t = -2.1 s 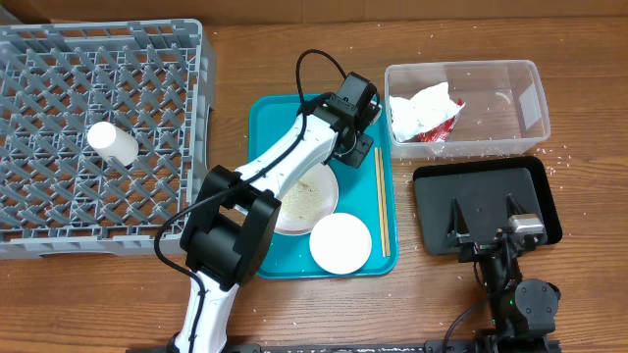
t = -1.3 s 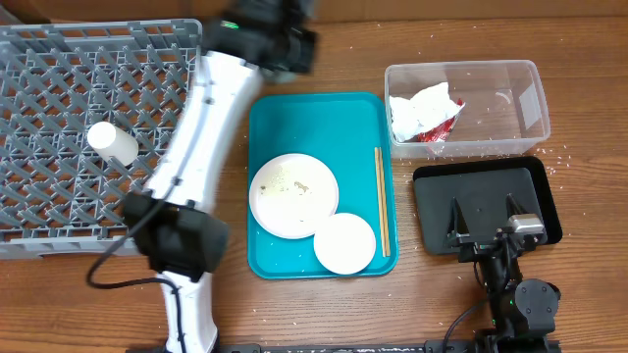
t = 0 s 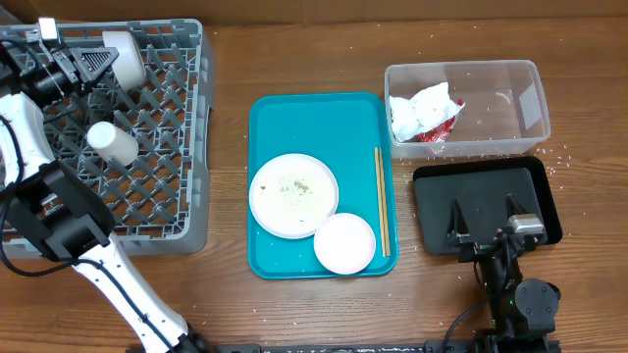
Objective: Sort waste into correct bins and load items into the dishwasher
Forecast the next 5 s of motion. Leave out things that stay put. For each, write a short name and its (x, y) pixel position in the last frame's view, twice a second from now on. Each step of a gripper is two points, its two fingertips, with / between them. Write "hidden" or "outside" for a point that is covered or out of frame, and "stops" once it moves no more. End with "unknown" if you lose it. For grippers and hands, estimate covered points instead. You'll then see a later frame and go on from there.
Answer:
white bowl: (125, 60) (116, 74) (113, 85) (109, 96) (108, 101) stops
robot's left gripper: (117, 51)/(117, 51) (94, 63)/(89, 53) (77, 74)/(62, 47) (9, 54)/(2, 29) (97, 71)/(97, 71) (97, 87)/(97, 87) (88, 107)/(88, 107) (95, 53)/(95, 53) (217, 69)/(217, 69) (355, 199)/(356, 200) (346, 234)/(370, 250)

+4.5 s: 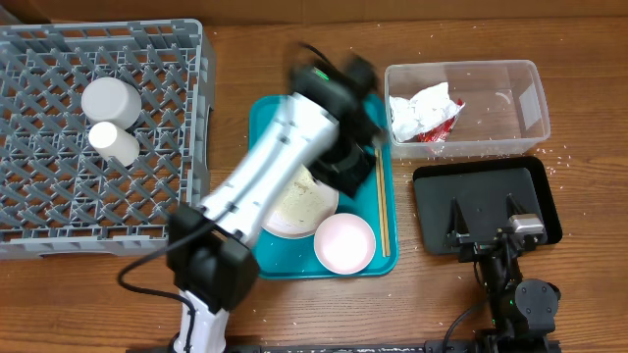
small pink bowl: (344, 243) (344, 243) (344, 243) (344, 243) (344, 242) (344, 236) (319, 184) (245, 77) (150, 15) (130, 18) (135, 22)
robot's left gripper: (355, 199)/(356, 200) (346, 234)/(370, 250) (343, 247)/(366, 262) (354, 253)/(376, 270) (350, 248)/(368, 264) (351, 257)/(359, 263) (379, 232)/(380, 232) (245, 53)/(245, 53) (164, 7)/(164, 7) (144, 21)/(144, 21) (155, 24)/(155, 24)

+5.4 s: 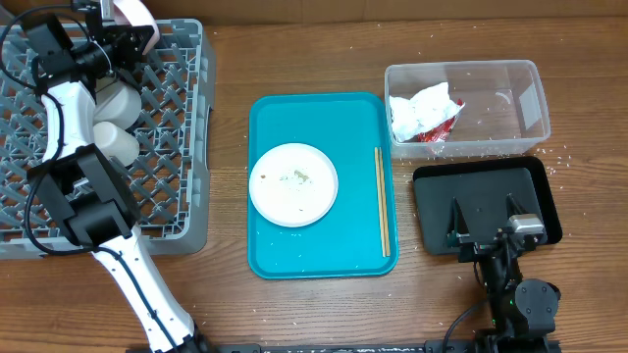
small pink bowl: (135, 23) (125, 24) (120, 40) (118, 51) (118, 57) stops
robot's left gripper: (153, 29)/(154, 29) (132, 32)/(138, 33) (74, 31)/(99, 24) (60, 23)/(77, 16) (126, 21)/(128, 20) (115, 44)/(115, 44) (100, 53)/(100, 53) (88, 19)/(88, 19) (105, 32)/(105, 32) (108, 66)/(108, 66) (77, 18)/(78, 18)

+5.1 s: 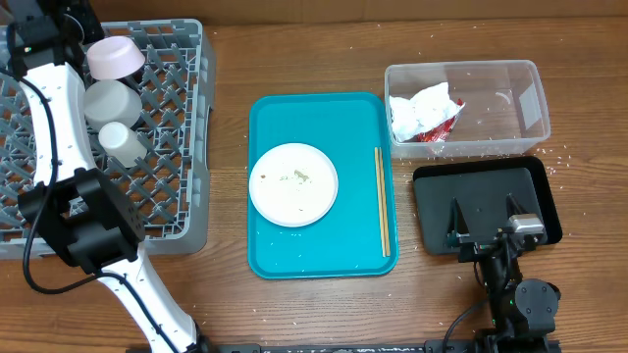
robot's left gripper: (76, 15)/(76, 15) (106, 51)/(106, 51) (97, 47)/(102, 45) (88, 41)/(114, 31) (184, 89)/(210, 84) (265, 99)/(305, 108) (161, 78)/(213, 65) (102, 95)/(149, 69) (97, 93)/(143, 65) stops
robot's right gripper: (454, 200)/(507, 196) (454, 200)/(507, 196) (454, 200)/(507, 196) (454, 200)/(507, 196) (454, 200)/(507, 196) (454, 200)/(507, 196) (454, 200)/(507, 196) (465, 199)/(525, 183) (480, 193)/(553, 158) (386, 85)/(422, 53) (320, 97)/(358, 91)

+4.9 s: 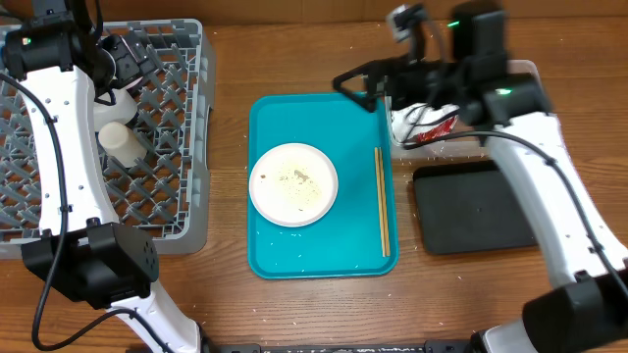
pale pink plate: (293, 184) (293, 184) (293, 184) (297, 183) (303, 181) (308, 179) (310, 179) (315, 176) (312, 154) (314, 131) (354, 118)
rice and food scraps: (293, 180) (293, 180) (293, 180) (298, 181) (304, 180) (309, 178) (311, 178) (316, 174) (314, 152) (318, 131) (356, 125)
robot's right gripper: (330, 89)/(361, 82) (304, 140)/(341, 134) (321, 165)/(347, 160) (338, 172)/(359, 169) (354, 152)/(379, 149) (260, 196)/(283, 178) (273, 209)/(287, 199) (281, 196)/(282, 196) (271, 169)/(271, 169) (274, 149)/(274, 149) (299, 128)/(299, 128)

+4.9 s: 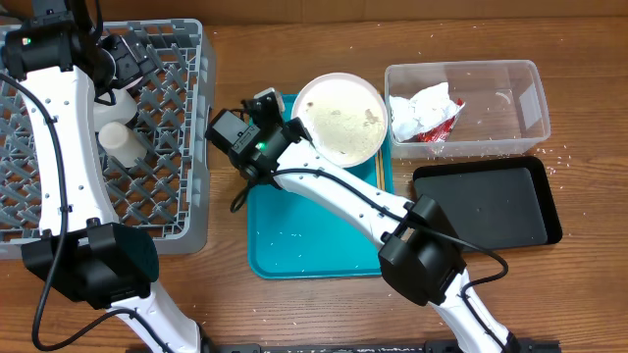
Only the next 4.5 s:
pale pink plate: (339, 120) (410, 114) (464, 135) (500, 148) (520, 146) (509, 149) (505, 152) (513, 151) (503, 154) (511, 158)
rice and food scraps: (343, 125) (408, 128) (460, 149) (494, 163) (512, 177) (504, 192) (501, 198) (511, 201) (504, 204) (506, 206)
robot's right gripper: (298, 135)/(298, 135) (367, 104)/(367, 104) (459, 101)/(459, 101) (490, 107)/(490, 107) (528, 100)/(528, 100) (504, 105)/(504, 105) (513, 111)/(513, 111) (517, 102)/(517, 102) (507, 106)/(507, 106) (523, 110)/(523, 110)

